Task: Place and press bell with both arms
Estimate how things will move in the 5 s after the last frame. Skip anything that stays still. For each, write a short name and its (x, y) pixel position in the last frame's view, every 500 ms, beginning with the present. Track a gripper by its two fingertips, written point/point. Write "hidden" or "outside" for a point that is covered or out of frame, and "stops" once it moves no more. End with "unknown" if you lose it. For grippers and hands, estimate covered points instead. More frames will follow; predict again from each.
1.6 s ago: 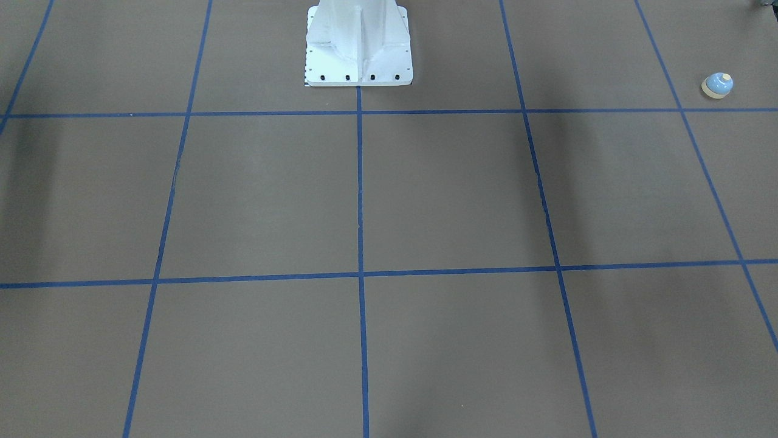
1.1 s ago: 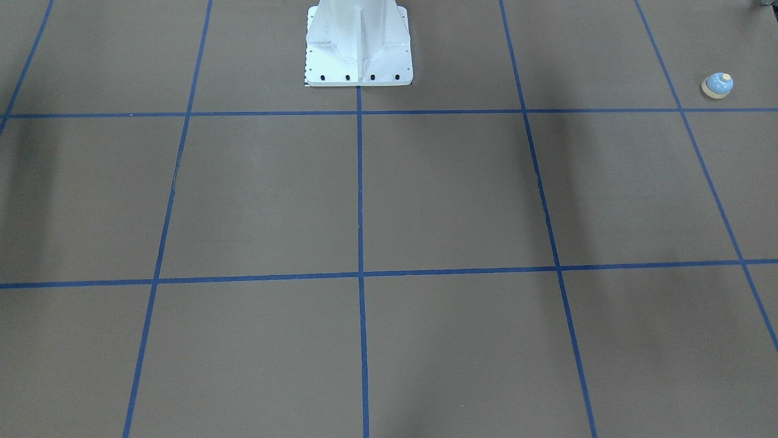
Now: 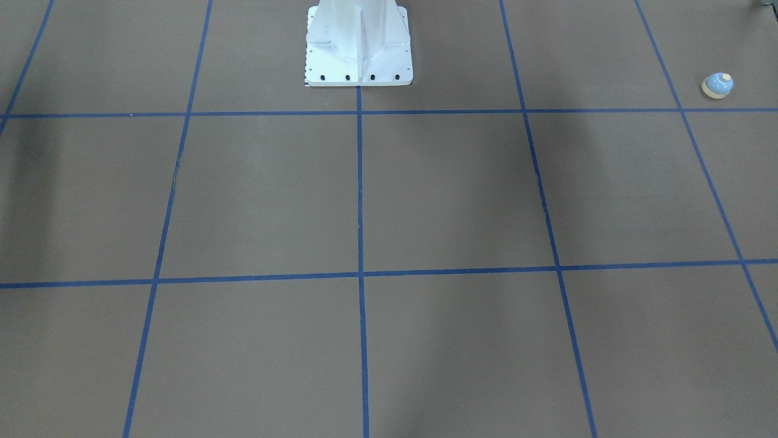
robot's left gripper: outside outside/(750, 123) (771, 77)/(738, 110) (739, 70)/(726, 109) (725, 54)/(729, 92) (725, 59)/(739, 91) (724, 76)/(737, 105) (720, 77)/(732, 106) (710, 68)/(722, 97) (714, 63)/(727, 92) (721, 61)/(734, 90)

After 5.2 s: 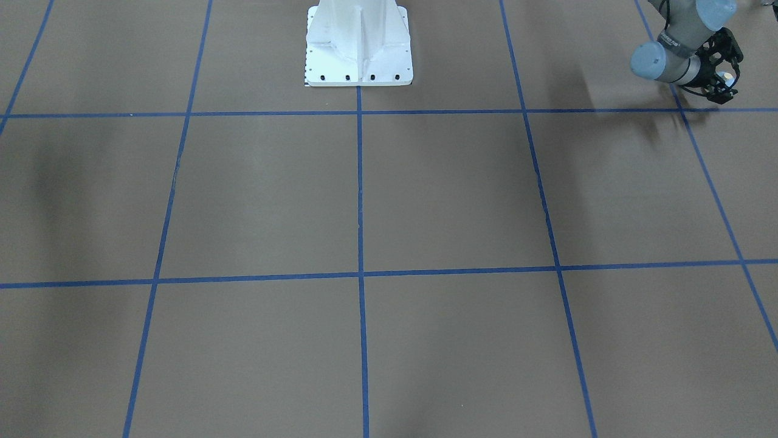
light blue bell: (717, 85) (718, 85) (719, 84) (723, 78) (735, 60) (747, 43) (721, 95) (693, 152) (649, 200) (561, 218) (473, 235)
robot's left gripper: (721, 63)/(734, 91) (722, 65)/(735, 93) (721, 66)/(733, 94) (725, 69)/(733, 88) (735, 59)/(742, 79) (751, 30)/(753, 55) (742, 85)/(737, 111) (726, 155)/(709, 181) (657, 224)/(627, 243) (570, 262)/(536, 267) (455, 257)/(422, 255)
robot's right gripper: outside outside outside outside outside outside outside outside outside outside (10, 234)/outside

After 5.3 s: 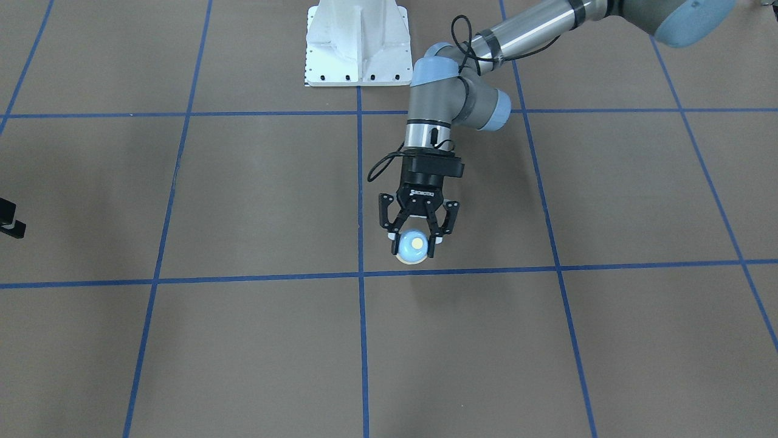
light blue bell: (412, 247) (383, 256) (358, 264) stops
robot's left gripper: (403, 260)/(372, 257) (382, 268)/(351, 266) (372, 275)/(341, 273) (376, 277)/(346, 276) (374, 275)/(342, 273) (372, 272)/(326, 268) (406, 305)/(358, 300) (507, 346)/(455, 342) (594, 343)/(541, 336) (693, 318)/(638, 308) (757, 273)/(698, 262)
robot's right gripper: (34, 235)/outside (42, 236)/outside (44, 236)/outside (45, 236)/outside (46, 236)/outside (57, 239)/outside (94, 255)/(45, 263) (183, 286)/(179, 286) (271, 287)/(271, 287) (339, 269)/(339, 269) (359, 262)/(359, 262)

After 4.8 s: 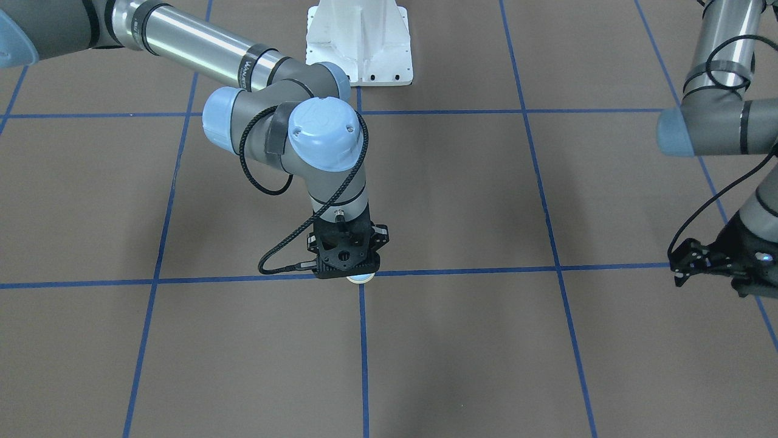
robot's left gripper: (742, 288)/(683, 277) (763, 265)/(704, 254) (763, 264)/(704, 253) (763, 264)/(705, 254) (764, 265)/(705, 254) (768, 263)/(709, 253) outside/(741, 232) outside/(772, 193) outside outside outside
robot's right gripper: (354, 262)/(354, 262) (362, 269)/(362, 269) (360, 271)/(360, 271) (361, 268)/(361, 268) (360, 268)/(360, 268) (359, 260)/(359, 260) (279, 246)/(275, 246) (143, 248)/(96, 256) outside outside outside

